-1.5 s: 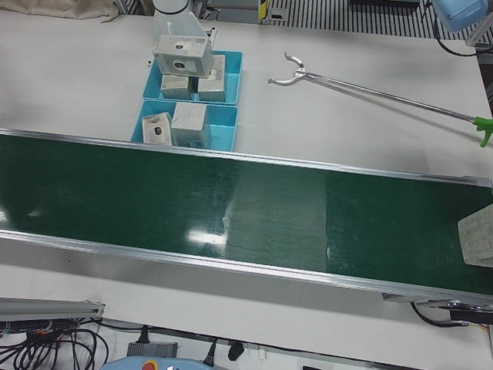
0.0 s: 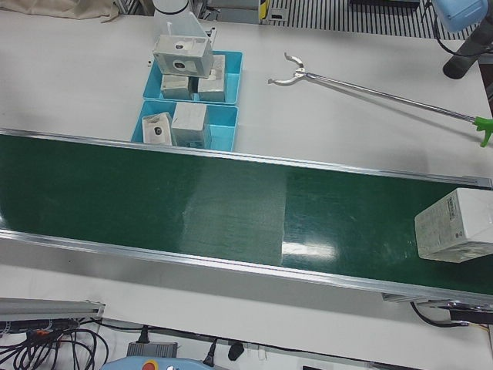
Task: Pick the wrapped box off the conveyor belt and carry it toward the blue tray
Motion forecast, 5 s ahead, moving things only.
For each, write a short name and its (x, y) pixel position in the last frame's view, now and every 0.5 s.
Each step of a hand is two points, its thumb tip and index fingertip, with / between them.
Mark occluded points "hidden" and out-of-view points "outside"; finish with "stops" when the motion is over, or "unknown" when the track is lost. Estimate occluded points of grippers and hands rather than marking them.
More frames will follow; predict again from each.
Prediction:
white plastic-wrapped box: (464, 226) (448, 224) (432, 222) (417, 220) (404, 218) (389, 217) (372, 214) (355, 212) (338, 210) (321, 208) (306, 206)

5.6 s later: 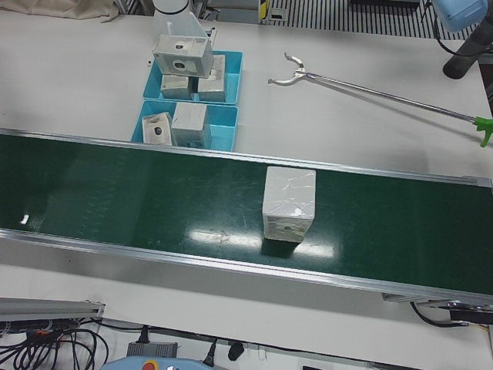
white plastic-wrapped box: (288, 204) (272, 202) (257, 201) (246, 199) (230, 197) (214, 196) (198, 194) (180, 192) (167, 191) (154, 189) (138, 187)

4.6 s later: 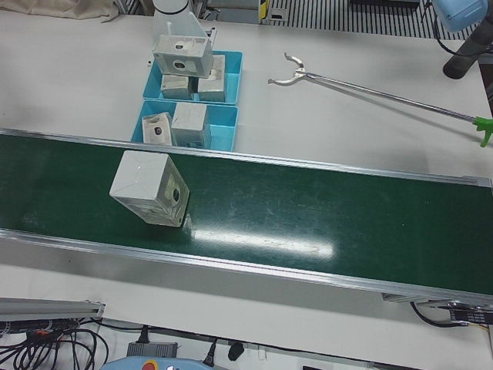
white plastic-wrapped box: (151, 189) (134, 187) (120, 185) (105, 183) (91, 181) (79, 180) (67, 179) (53, 177) (39, 175) (28, 174) (17, 172)

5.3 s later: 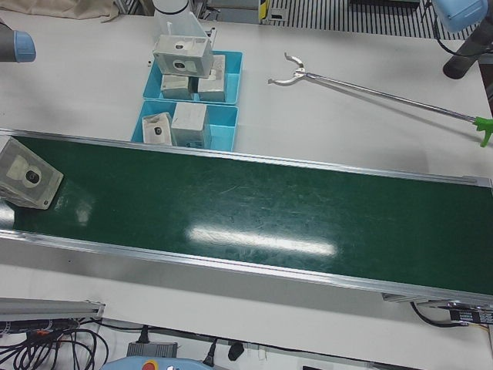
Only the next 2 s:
white plastic-wrapped box: (10, 171) (37, 136) (65, 101) (92, 66) (114, 66)
five-fingered robot hand: outside outside outside (82, 36)/(101, 89) (104, 38)/(124, 87)

